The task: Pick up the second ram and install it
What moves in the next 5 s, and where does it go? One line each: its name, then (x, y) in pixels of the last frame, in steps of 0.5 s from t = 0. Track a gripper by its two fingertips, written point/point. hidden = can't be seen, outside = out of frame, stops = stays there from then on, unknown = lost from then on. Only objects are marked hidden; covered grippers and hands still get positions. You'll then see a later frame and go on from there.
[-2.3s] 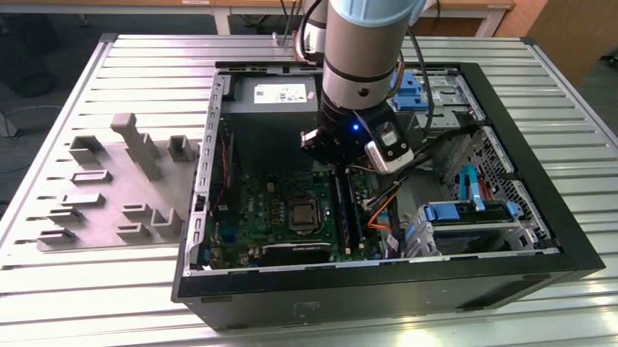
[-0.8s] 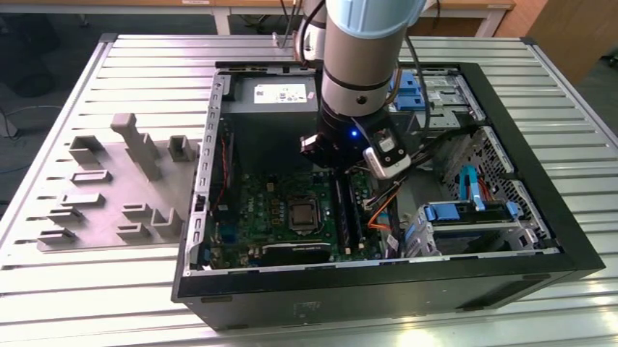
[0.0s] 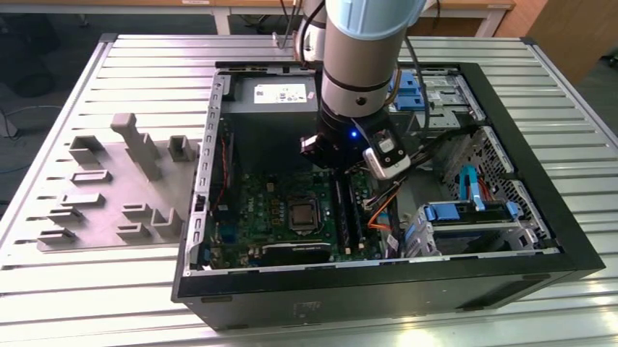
gripper: (339, 188)/(338, 188) (338, 188)/(338, 188) (339, 186)/(338, 186) (340, 183)/(339, 183) (341, 189)/(340, 189) (342, 198)/(342, 198) (343, 208)/(343, 208) (345, 216)/(344, 216) (346, 224)/(346, 224) (347, 229)/(346, 229) (347, 231)/(346, 231)

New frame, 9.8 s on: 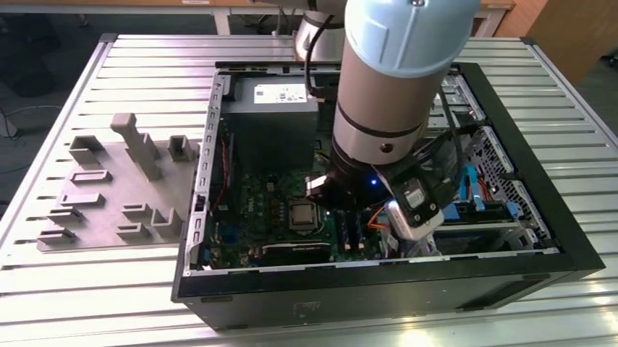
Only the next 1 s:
gripper: (349, 228)/(348, 228) (347, 215)/(346, 215) (345, 209)/(345, 209)

